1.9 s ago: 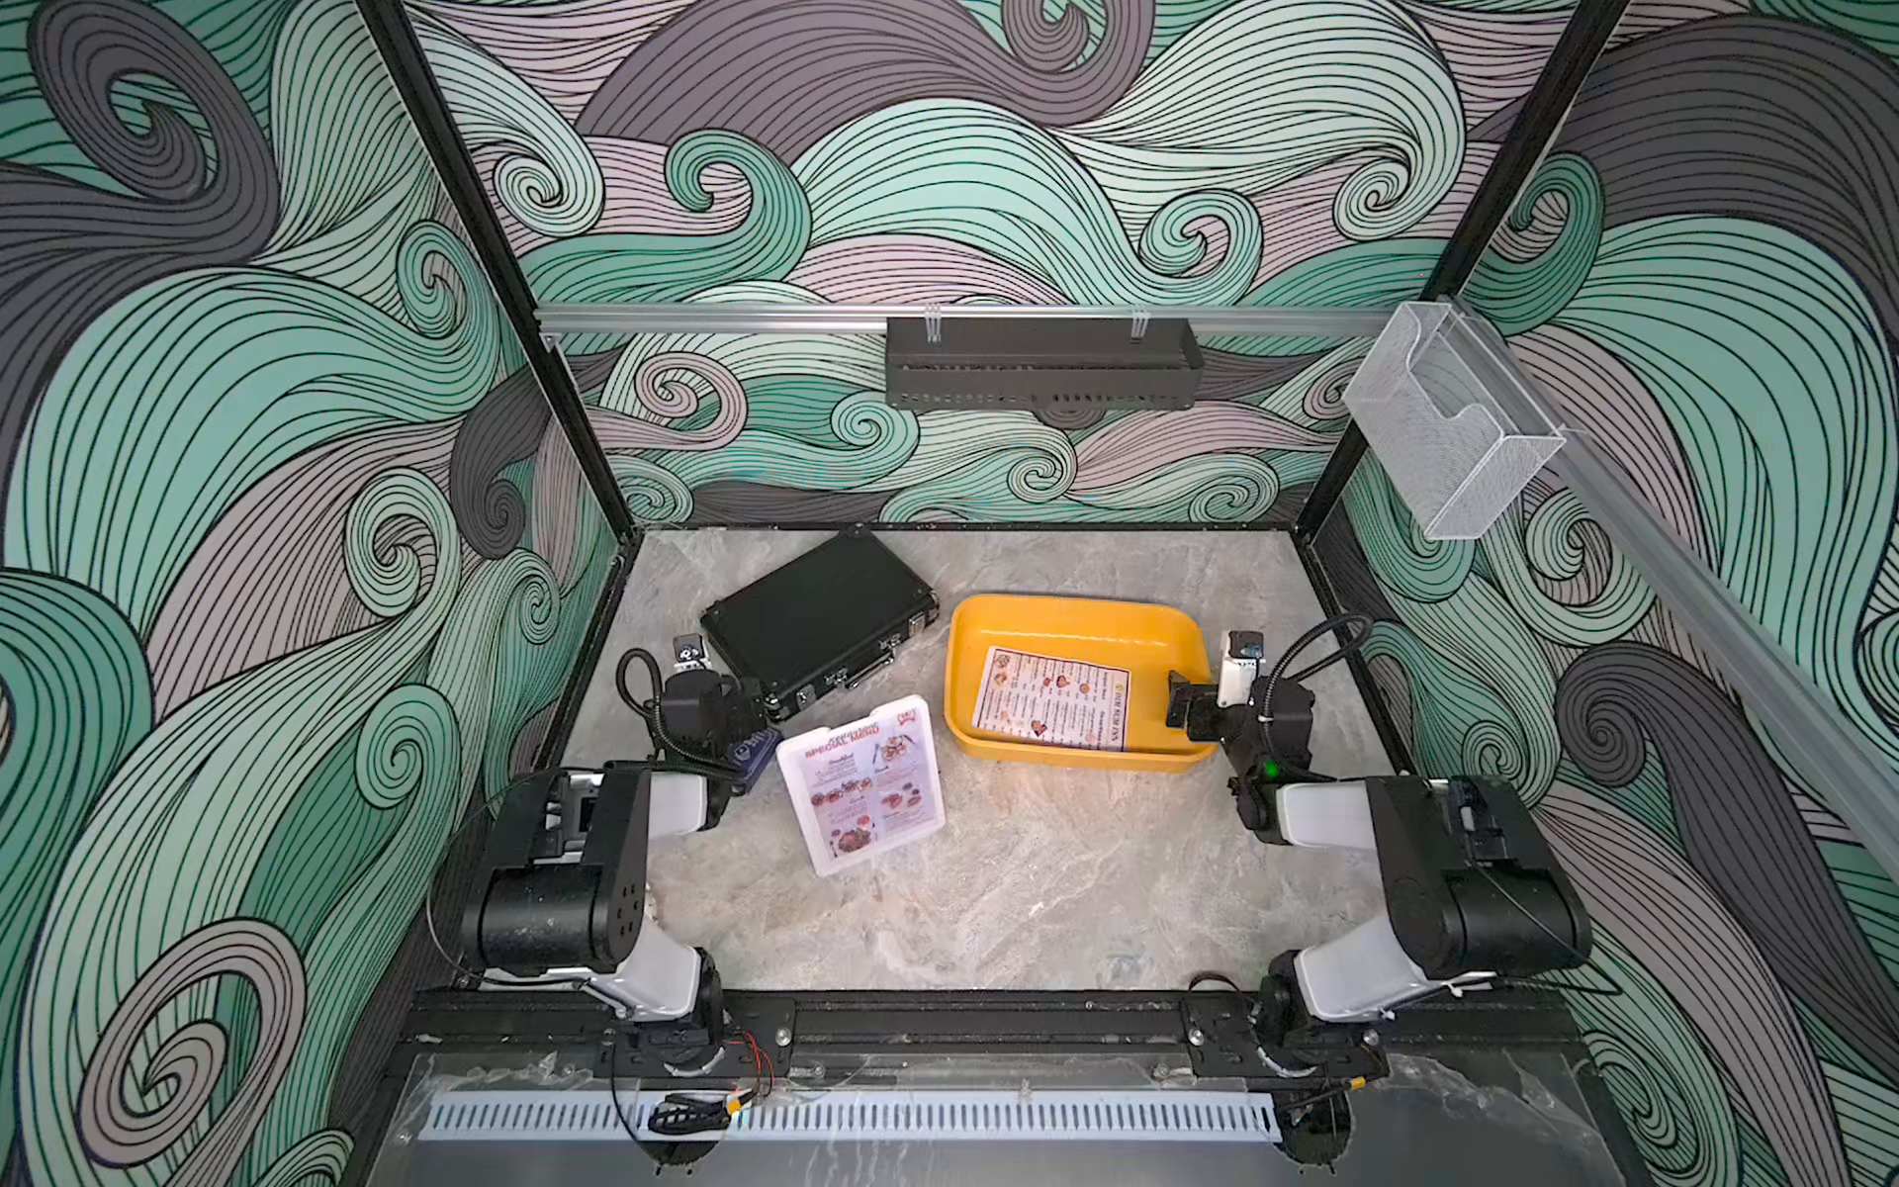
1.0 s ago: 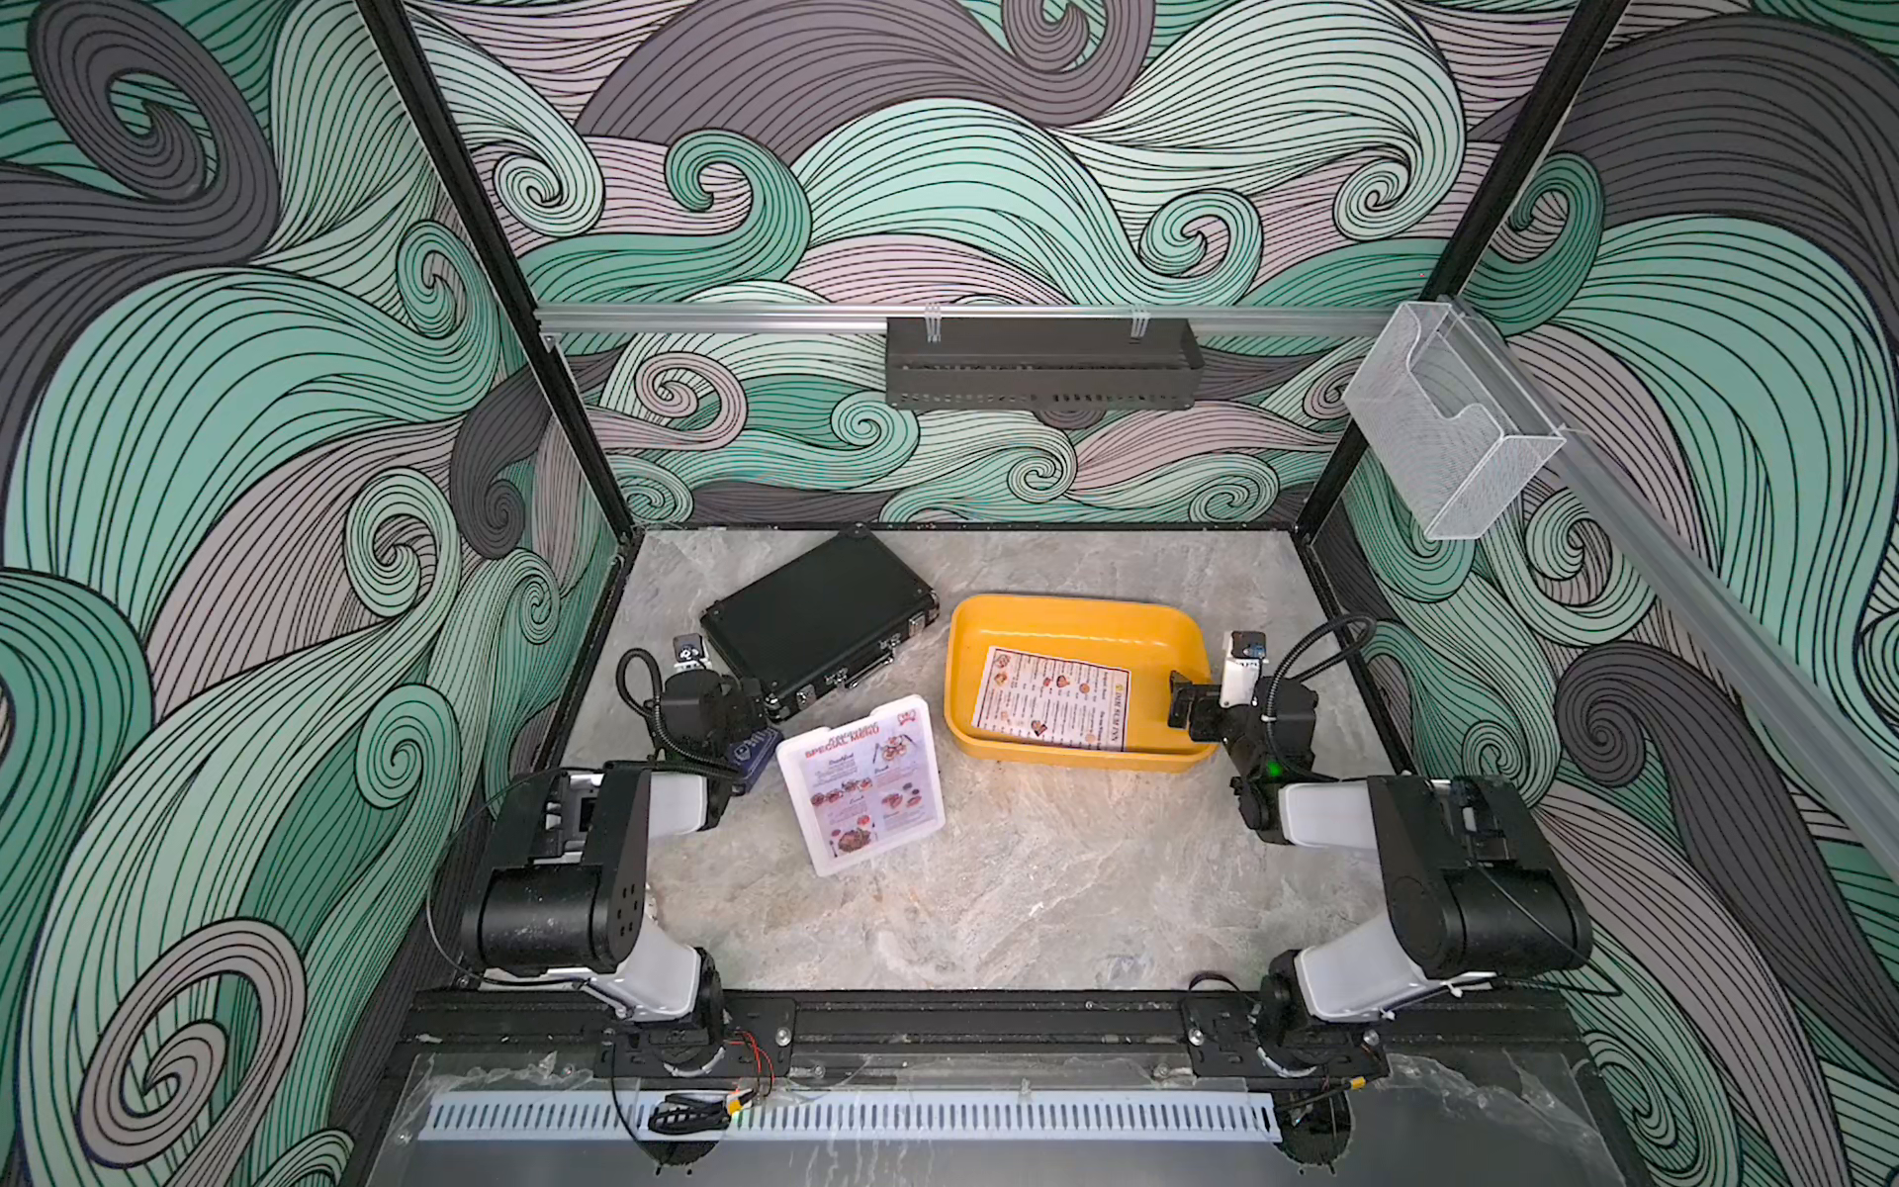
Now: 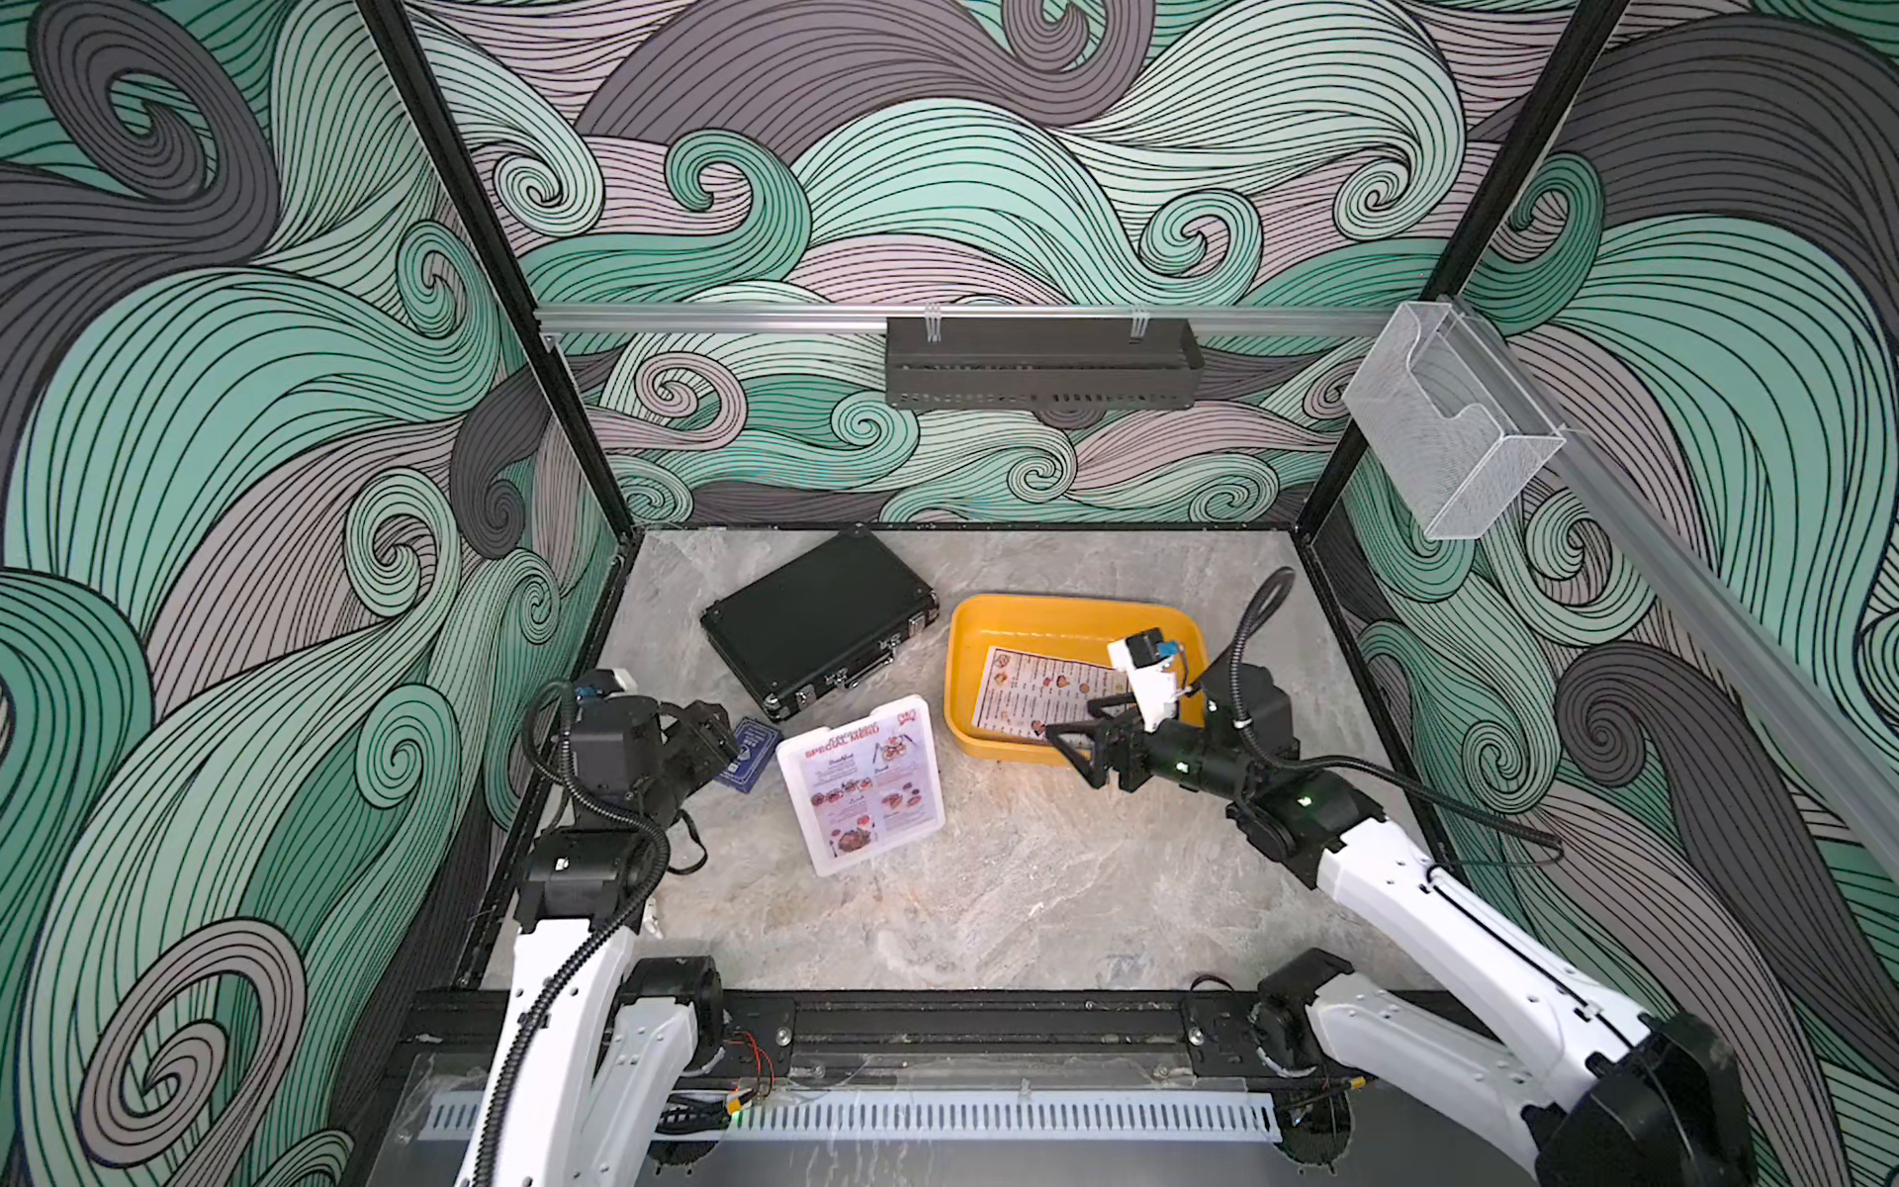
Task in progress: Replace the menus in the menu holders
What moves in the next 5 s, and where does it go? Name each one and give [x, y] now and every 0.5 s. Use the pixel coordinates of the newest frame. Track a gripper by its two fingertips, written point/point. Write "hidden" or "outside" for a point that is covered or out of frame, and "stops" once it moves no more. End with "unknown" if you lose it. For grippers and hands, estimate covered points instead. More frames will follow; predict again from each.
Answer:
robot's left gripper: [673, 748]/[721, 712] [741, 841]/[764, 810] [784, 811]/[799, 793] [810, 734]/[824, 718] [824, 727]/[842, 711] [833, 726]/[851, 713] [845, 733]/[863, 720] stops
robot's right gripper: [1047, 731]/[1087, 708] [928, 759]/[948, 720] [895, 767]/[906, 738] [912, 818]/[916, 781] [928, 783]/[947, 754] [897, 718]/[917, 712] [871, 722]/[892, 716] [865, 725]/[886, 720] [875, 708]/[894, 703] [885, 724]/[900, 719] [884, 718]/[886, 718]

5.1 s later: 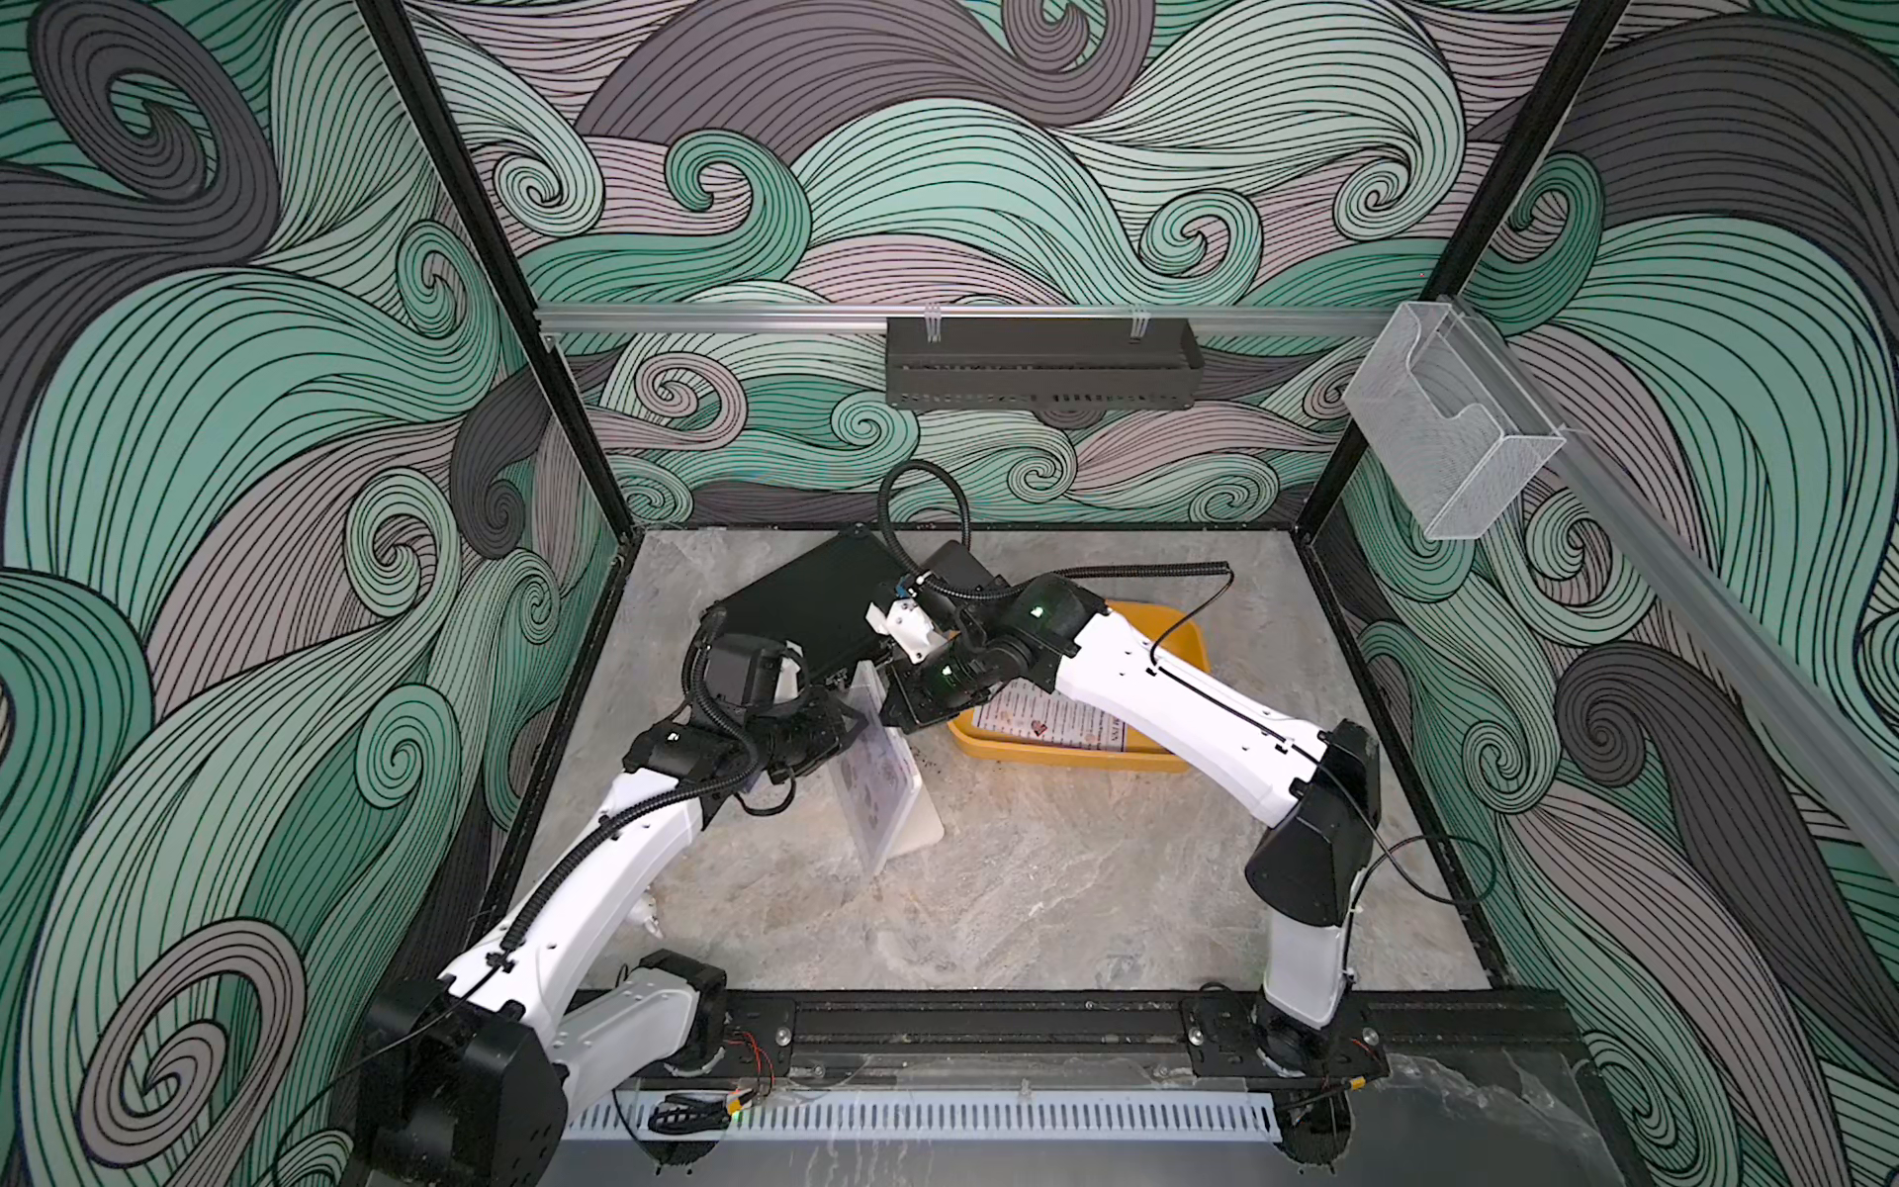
pink menu with food photos: [875, 766] [881, 758] [886, 746] [897, 712] [957, 703] [1002, 720] [999, 726] [991, 709] [1184, 758] [1277, 782] [1288, 819]
robot's left gripper: [848, 735]/[866, 723] [847, 738]/[865, 725] [845, 736]/[862, 724] [830, 730]/[853, 716] [792, 609]/[849, 639] [926, 616]/[938, 707] [964, 673]/[962, 730] [979, 691]/[979, 694] [1164, 762]/[1167, 763] [1294, 713]/[1296, 712] [1253, 757]/[1256, 755]
robot's right gripper: [885, 718]/[886, 718] [872, 712]/[923, 694] [892, 731]/[917, 723] [897, 706]/[898, 706] [1027, 679]/[1028, 678] [1058, 727]/[1058, 726] [1053, 726]/[1053, 725] [1061, 738]/[1099, 646] [1275, 682]/[1383, 605] [1282, 690]/[1386, 610] [1263, 695]/[1365, 618]

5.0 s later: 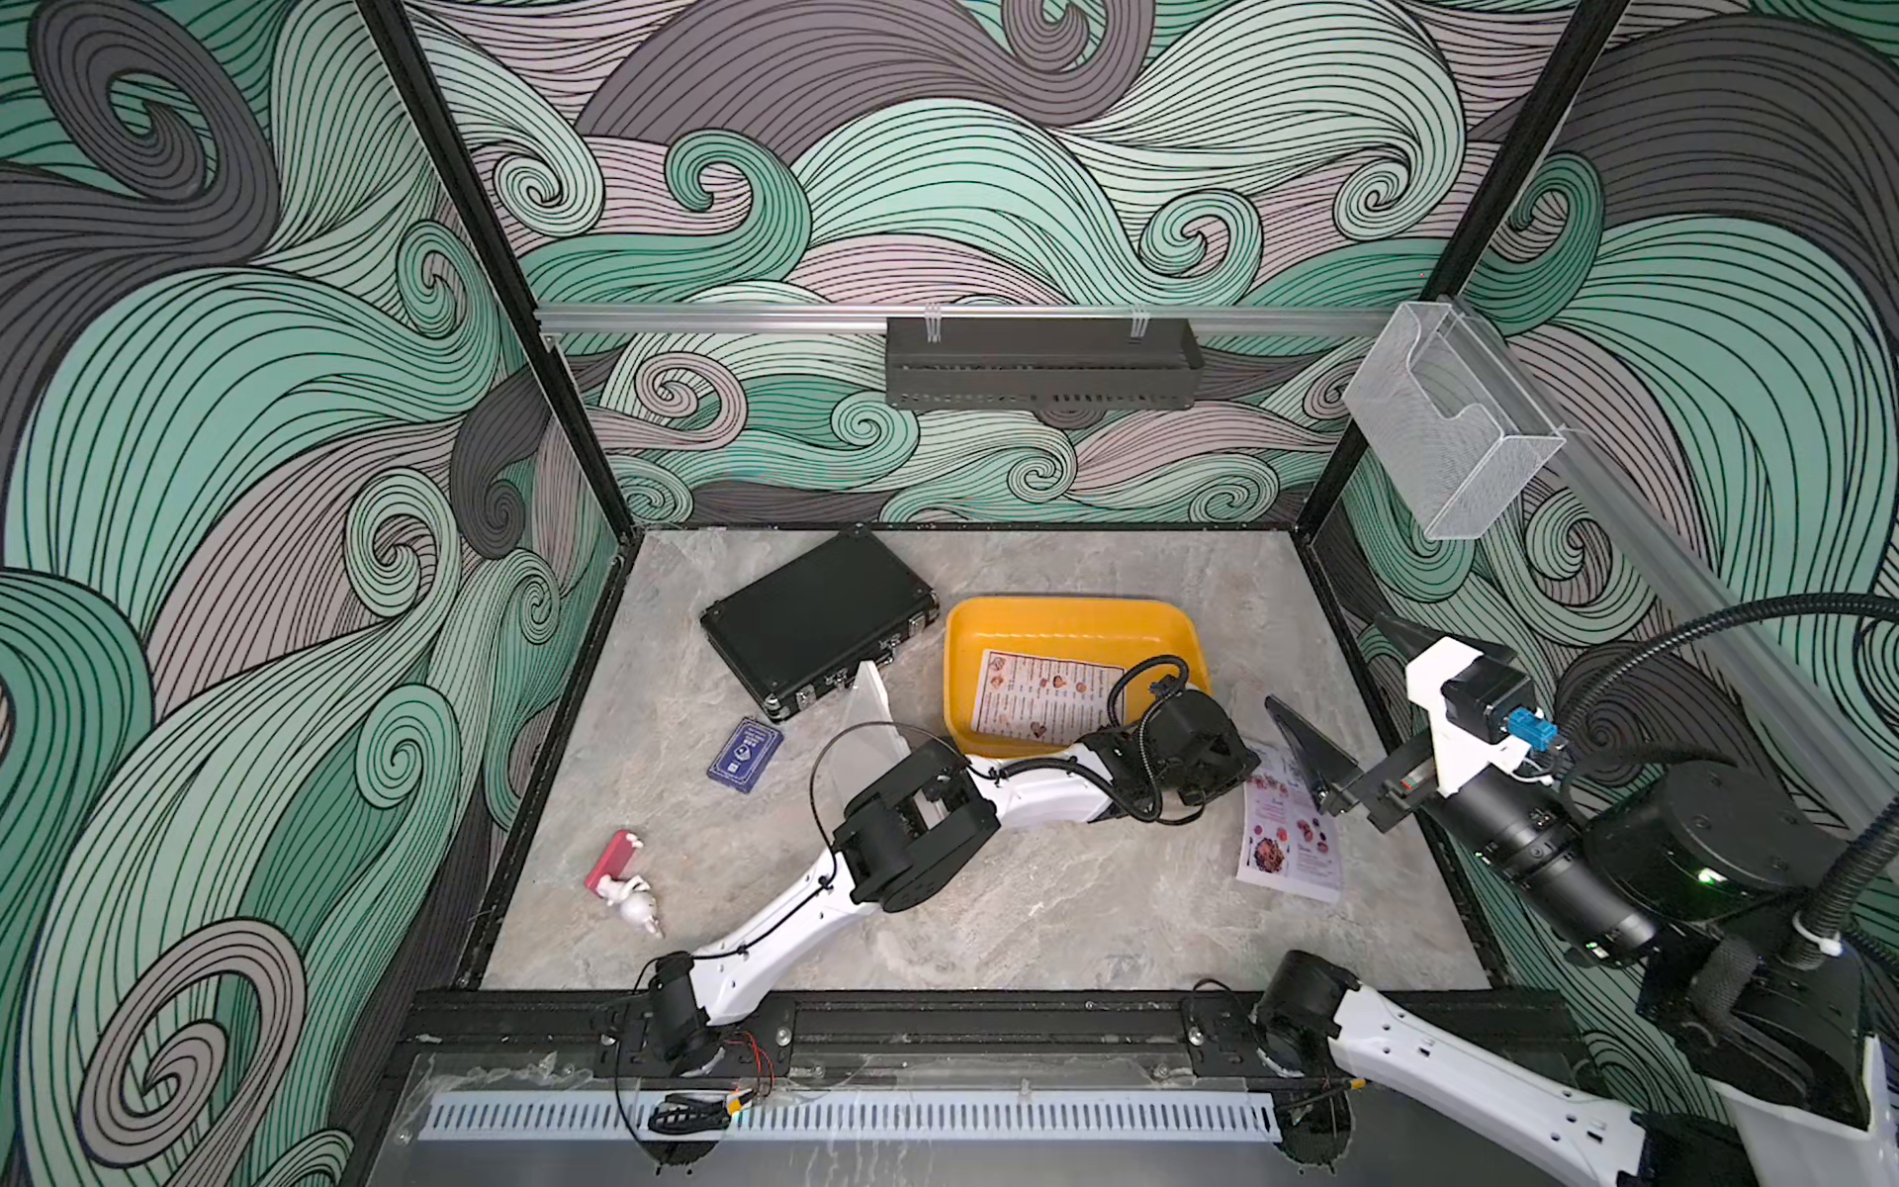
white menu with red border: [1047, 697] [1041, 694] [1041, 694] [1041, 694] [1033, 694] [1018, 693] [1003, 691] [996, 688] [982, 671] [972, 623] [993, 597]
robot's left gripper: [1254, 757]/[1256, 755] [1198, 763]/[1235, 745] [1055, 659]/[1115, 655] [919, 621]/[982, 634] [890, 657]/[947, 663] [918, 672]/[966, 668] [918, 663]/[961, 651] [929, 648]/[950, 642] [940, 644]/[941, 644] [965, 568]/[968, 567] [983, 555]/[985, 553]
robot's right gripper: [1263, 695]/[1365, 618] [1273, 683]/[1380, 615] [1198, 637]/[1293, 619] [1080, 682]/[1150, 683] [1082, 694]/[1142, 705] [1041, 676]/[1091, 690] [999, 663]/[1039, 676] [991, 666]/[1027, 680] [989, 663]/[1031, 678] [1068, 609]/[1117, 625] [1107, 651]/[1110, 708]

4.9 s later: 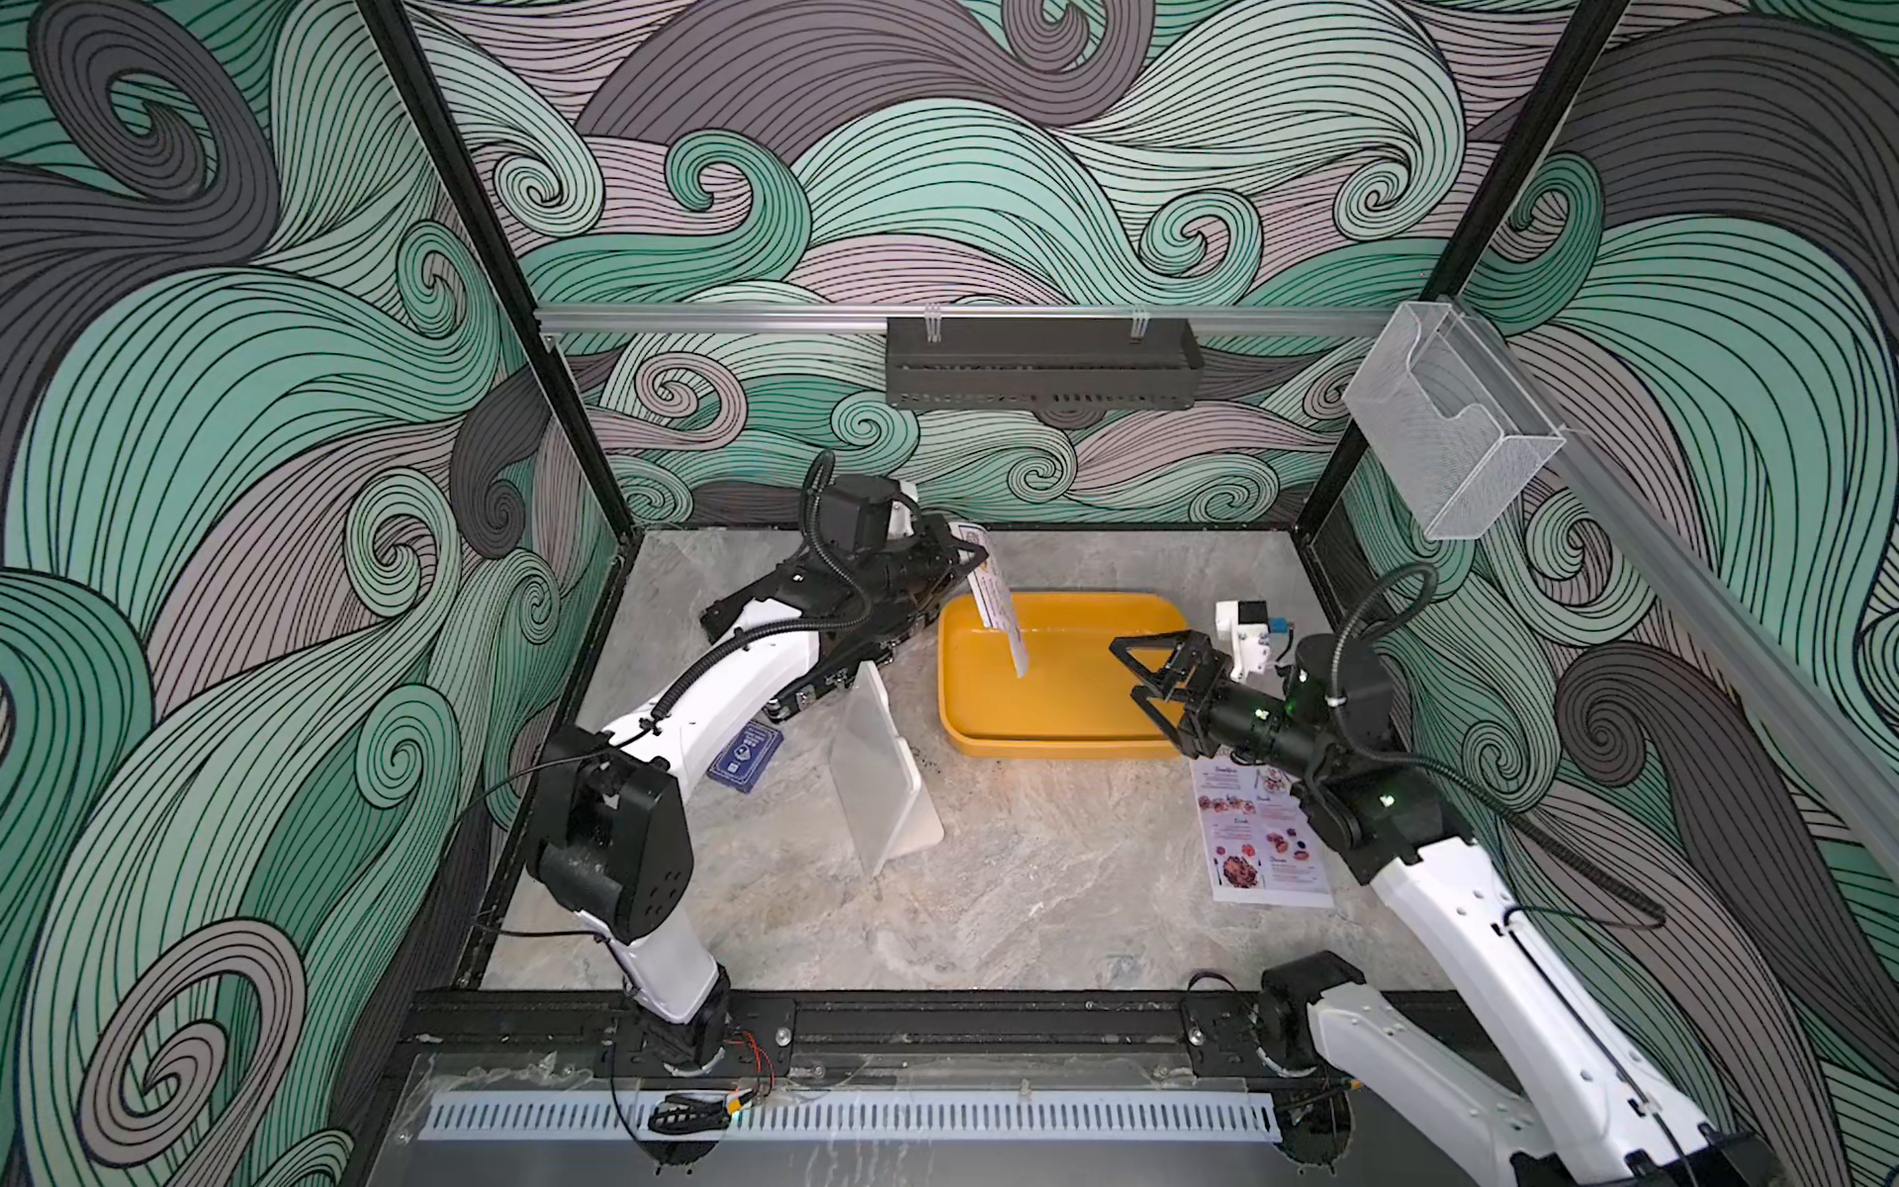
white menu with red border: [991, 596] [1000, 599] [1009, 585] [1018, 570] [1006, 573] [1006, 576] [1025, 590] [1037, 631] [1042, 652] [1012, 641] [976, 635]
robot's left gripper: [984, 555]/[985, 554] [990, 551]/[991, 549] [1000, 542]/[1001, 540] [989, 551]/[989, 549] [979, 545]/[980, 543] [980, 551]/[980, 549] [959, 583]/[970, 553] [807, 692]/[826, 677] [851, 813]/[869, 801] [878, 799]/[895, 788] [836, 790]/[853, 777]
robot's right gripper: [1112, 645]/[1130, 691] [1069, 615]/[1043, 683] [1040, 561]/[997, 626] [1070, 547]/[1028, 592] [1078, 557]/[1052, 588] [1051, 573]/[1037, 594] [1042, 586]/[1041, 587] [1044, 648]/[1045, 648] [1039, 666]/[1039, 666] [1011, 658]/[1011, 658] [975, 650]/[976, 649]

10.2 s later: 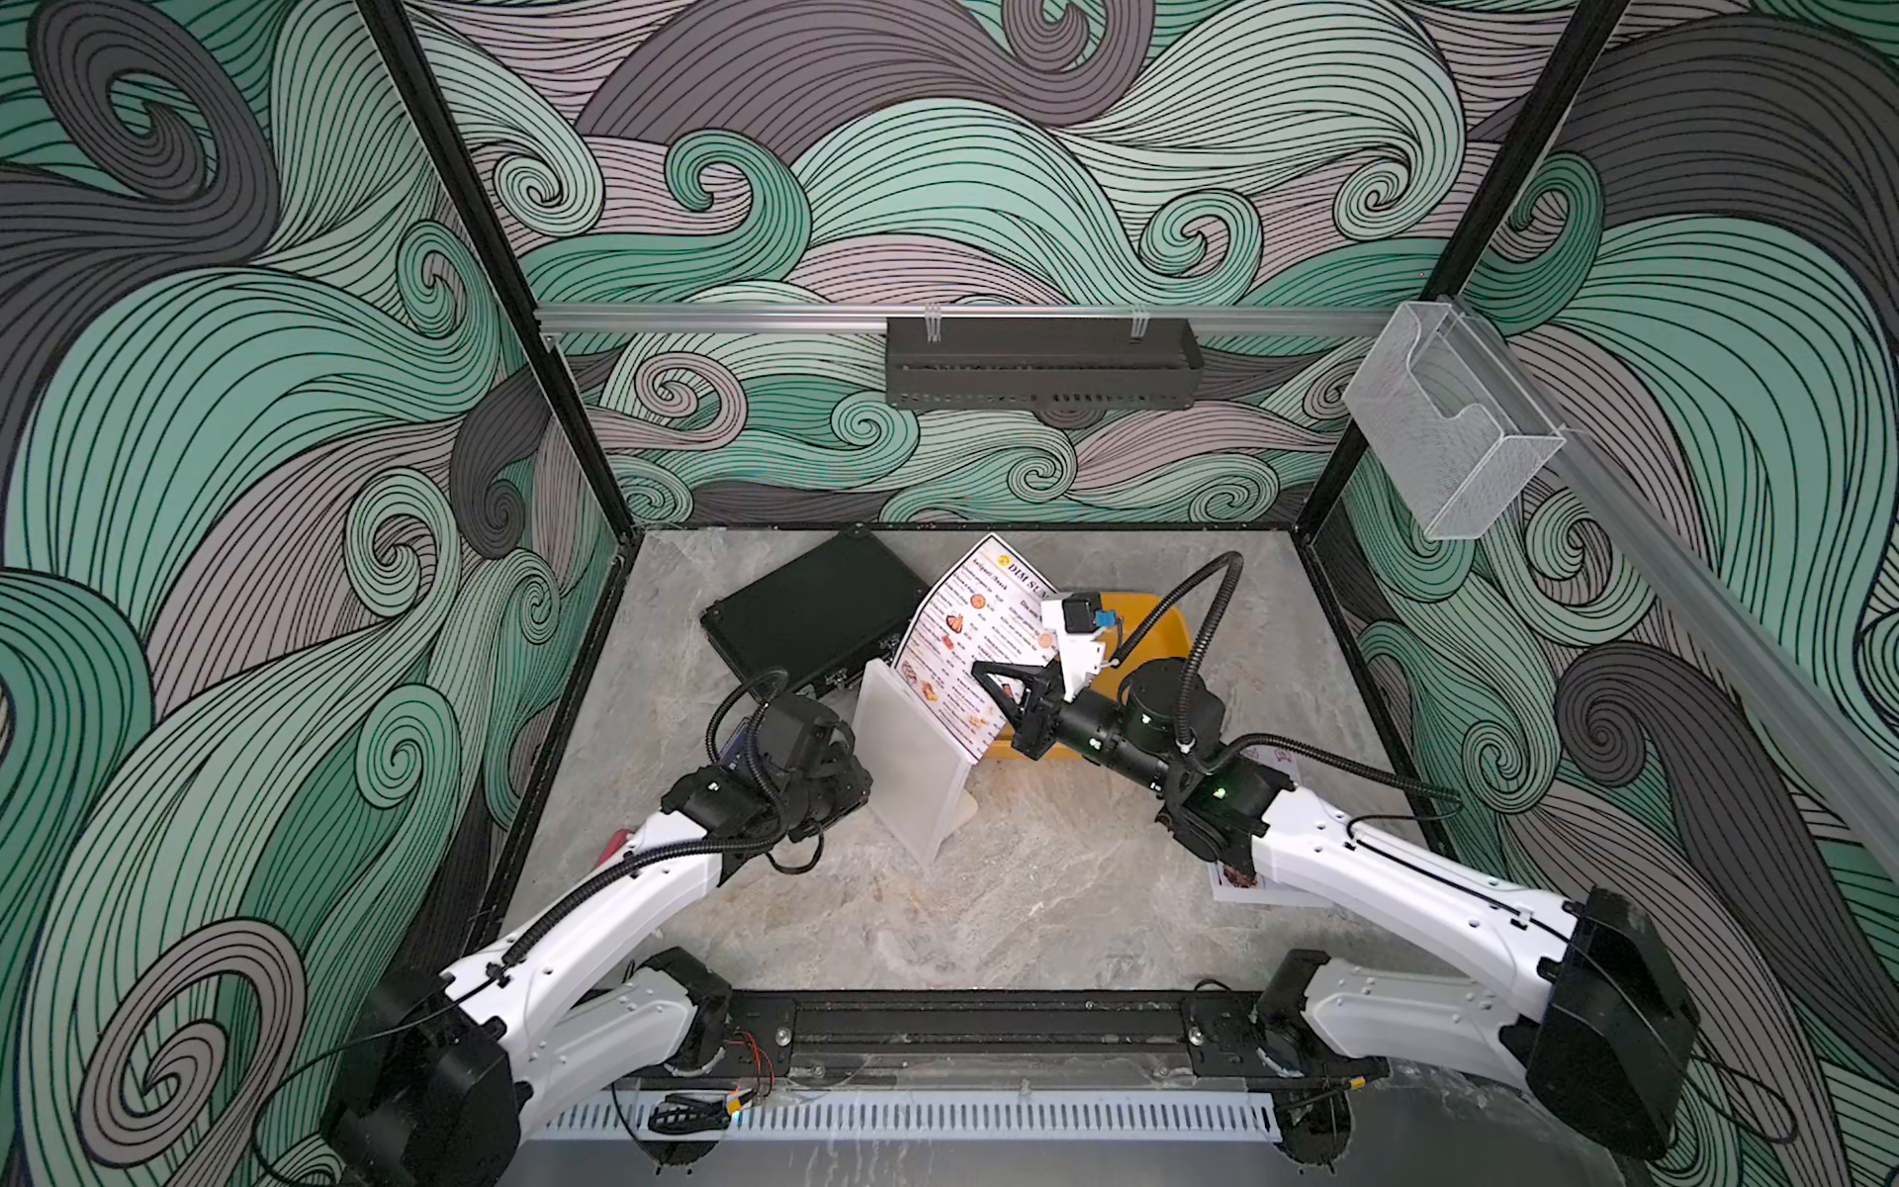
white menu with red border: [979, 647] [967, 656] [949, 653] [944, 644] [944, 644] [940, 648] [936, 655] [930, 667] [922, 685] [923, 706] [917, 721]
robot's left gripper: [854, 788]/[868, 778] [855, 787]/[869, 777] [853, 783]/[867, 774] [853, 784]/[867, 775] [852, 784]/[866, 774] [852, 784]/[866, 775] [850, 781]/[865, 771] [838, 771]/[854, 761] [825, 758]/[840, 748] [813, 742]/[830, 731] [811, 717]/[829, 707]
robot's right gripper: [975, 667]/[976, 667] [967, 668]/[967, 668] [944, 671]/[944, 670] [938, 671]/[939, 670] [939, 669]/[940, 669] [941, 663]/[941, 663] [930, 675]/[931, 674] [927, 688]/[941, 676] [932, 697]/[936, 694] [933, 673]/[935, 671] [929, 697]/[936, 689]

